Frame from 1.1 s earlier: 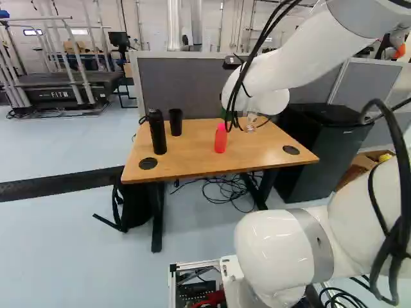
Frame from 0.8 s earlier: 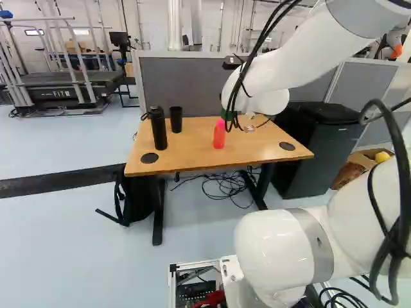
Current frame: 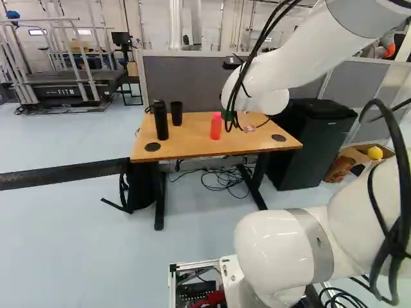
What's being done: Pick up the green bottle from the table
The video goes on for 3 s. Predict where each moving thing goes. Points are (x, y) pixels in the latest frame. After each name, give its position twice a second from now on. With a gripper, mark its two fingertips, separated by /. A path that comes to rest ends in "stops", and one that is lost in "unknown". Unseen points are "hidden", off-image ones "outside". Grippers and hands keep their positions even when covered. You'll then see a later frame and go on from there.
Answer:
green bottle with orange cap: (230, 100) (230, 100) (229, 102) (229, 113) (228, 128) (227, 141) (227, 148)
robot's right gripper: (222, 94)/(235, 95) (222, 94)/(235, 95) (222, 96)/(235, 96) (220, 105)/(233, 105) (218, 120)/(231, 120) (218, 132)/(231, 132) (217, 137)/(231, 136)

